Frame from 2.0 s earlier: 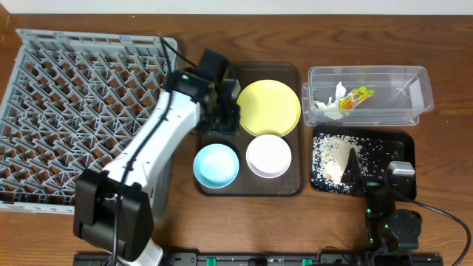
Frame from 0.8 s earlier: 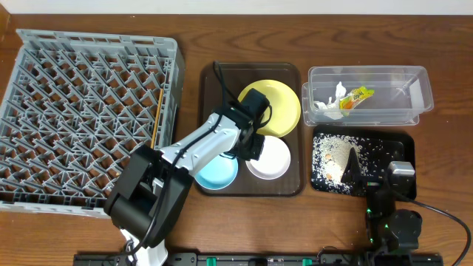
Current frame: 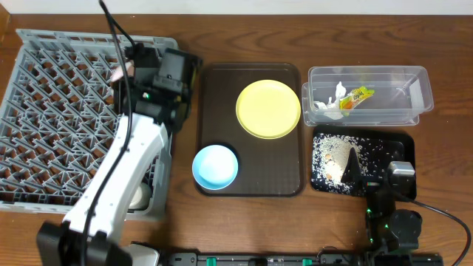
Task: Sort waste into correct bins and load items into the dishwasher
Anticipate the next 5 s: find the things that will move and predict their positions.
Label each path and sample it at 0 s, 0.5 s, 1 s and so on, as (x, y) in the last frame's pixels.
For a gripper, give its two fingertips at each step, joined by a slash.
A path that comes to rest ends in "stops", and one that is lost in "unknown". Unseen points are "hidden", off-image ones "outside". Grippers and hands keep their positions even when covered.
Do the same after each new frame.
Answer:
pale pink bowl: (126, 78) (123, 80) (123, 75) (132, 79) (144, 89) (151, 99) (152, 101) stops
light blue bowl: (216, 166) (216, 166) (216, 166) (216, 166) (216, 166) (216, 166) (216, 166) (189, 155) (144, 135) (108, 122) (108, 130)
left gripper: (118, 83)/(122, 81) (109, 78)/(112, 75) (106, 72)/(109, 69) (113, 78)/(116, 74) (144, 98)/(155, 99) (186, 128)/(206, 135) (190, 153)/(204, 158) (168, 154)/(177, 155) (128, 137)/(134, 136) (95, 126)/(98, 122) (95, 132)/(98, 128)

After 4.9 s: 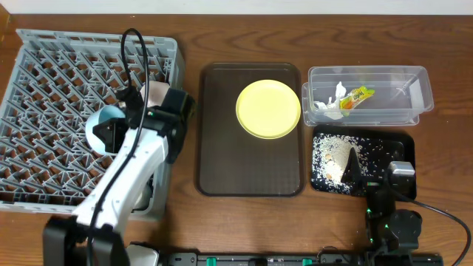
light blue bowl: (106, 130) (115, 128) (131, 131) (141, 145) (141, 145) (141, 145) hidden (141, 145) stops
yellow plate: (268, 109) (268, 109) (268, 109) (268, 109) (268, 109) (262, 117) (200, 78) (126, 82) (96, 87) (95, 94) (97, 100)
left gripper: (93, 132)/(96, 128) (103, 132)/(106, 128) (119, 148)/(124, 140) (196, 132)/(223, 137) (236, 111)/(247, 115) (234, 117)/(241, 119) (188, 78)/(194, 79) (104, 84)/(108, 83) (71, 85)/(75, 82) (72, 81)/(76, 79) (72, 78)/(78, 78)

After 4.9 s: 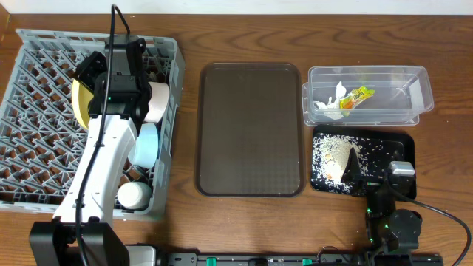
yellow plate: (95, 99) (106, 103) stops
left gripper: (73, 78)/(77, 76) (68, 78)/(81, 86) (128, 112)/(151, 120) (181, 144)/(211, 152) (140, 140)/(194, 140) (117, 140)/(167, 136) (119, 147)/(163, 143) (129, 152)/(170, 149) stops

